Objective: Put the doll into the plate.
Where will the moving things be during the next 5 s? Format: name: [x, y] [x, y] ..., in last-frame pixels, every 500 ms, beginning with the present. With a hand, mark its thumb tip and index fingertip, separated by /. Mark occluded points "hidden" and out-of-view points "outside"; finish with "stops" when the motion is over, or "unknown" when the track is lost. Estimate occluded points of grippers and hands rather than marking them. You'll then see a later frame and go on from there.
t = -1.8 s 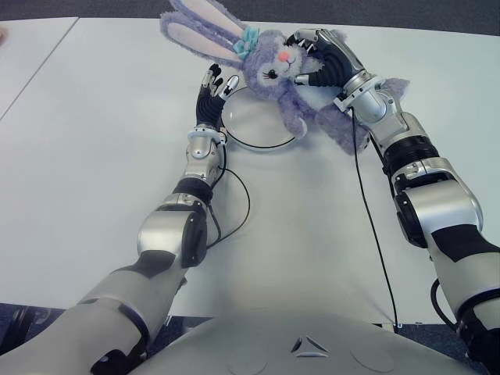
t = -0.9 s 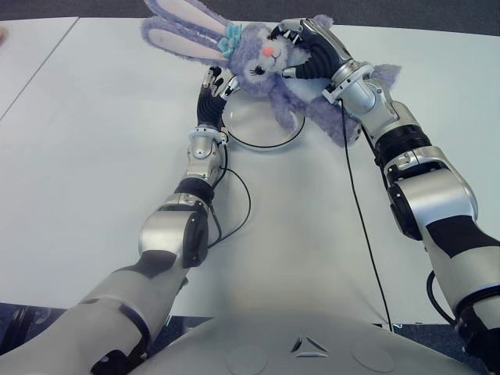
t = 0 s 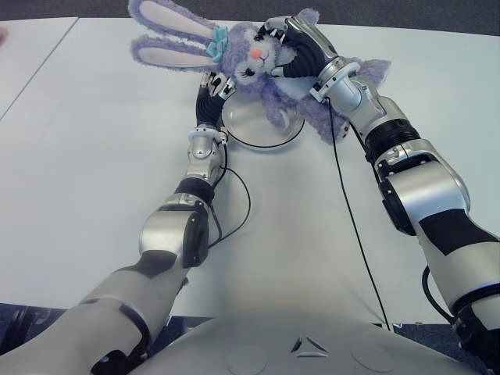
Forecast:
purple plush rabbit doll: [266, 69] [262, 69] [258, 69] [253, 68] [249, 68] [246, 69] [244, 70] [240, 73] [235, 79] [234, 85] [232, 89]
left robot hand: [233, 79]/[213, 70] [230, 80]/[210, 73] [226, 79]/[208, 72] [220, 78]/[201, 70] [214, 77]/[194, 68] [209, 75]/[189, 67] [205, 74]/[185, 67] [196, 72]/[175, 68] [184, 71]/[161, 72] [175, 70]/[152, 77] [169, 71]/[146, 81]
right robot hand: [271, 72]/[257, 37] [266, 71]/[252, 36] [263, 72]/[249, 36] [259, 73]/[245, 36] [254, 74]/[241, 37] [251, 75]/[238, 38] [250, 76]/[237, 39] [247, 80]/[233, 44] [243, 86]/[228, 52] [242, 92]/[226, 58] [239, 96]/[224, 62]

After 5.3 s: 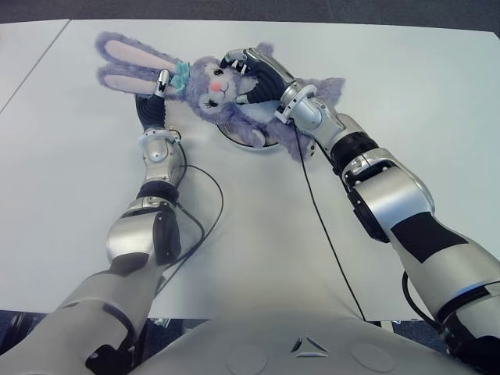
right robot hand: [235, 100]/[221, 65] [227, 101]/[218, 58] [218, 103]/[215, 52] [217, 104]/[215, 52] [218, 108]/[216, 56] [220, 109]/[216, 55] [221, 98]/[218, 41] [218, 80]/[225, 7] [220, 68]/[248, 0] [223, 63]/[270, 0] [232, 55]/[295, 0]

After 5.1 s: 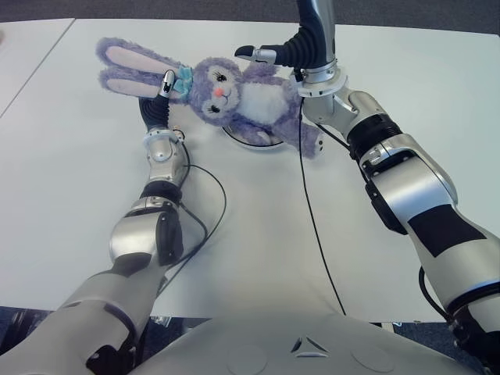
right robot hand: [234, 53]/[301, 0] [265, 31]/[339, 0] [308, 2]/[385, 0] [355, 0]/[432, 0] [418, 0]/[488, 0] [439, 0]/[495, 0] [453, 1]/[498, 0] [437, 16]/[496, 4] [413, 65]/[477, 27] [399, 95]/[454, 62] [387, 112]/[437, 83]

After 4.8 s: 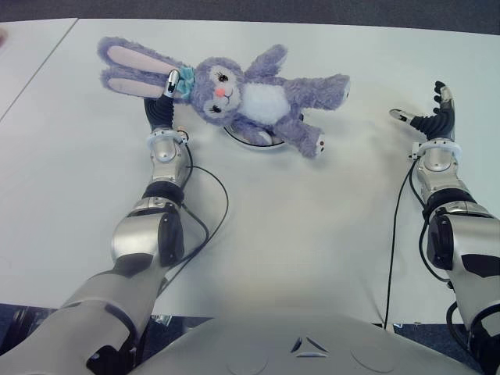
purple plush rabbit doll: [234, 94] [234, 94] [235, 94] [236, 95] [242, 95] [248, 96] stops
white plate with black rim: [262, 116] [262, 116] [263, 116] [264, 116] [268, 116] [272, 116] stops
left robot hand: [175, 71]/[152, 83] [177, 71]/[155, 83] [180, 72]/[158, 84] [185, 73]/[163, 84] [193, 74]/[170, 85] [200, 76]/[177, 85] stops
right robot hand: [390, 112]/[440, 83] [383, 111]/[432, 84] [376, 110]/[425, 85] [364, 106]/[410, 80] [354, 102]/[395, 77] [348, 100]/[384, 76] [345, 100]/[380, 75] [340, 101]/[375, 74] [334, 102]/[369, 73] [330, 103]/[366, 74] [325, 105]/[364, 75]

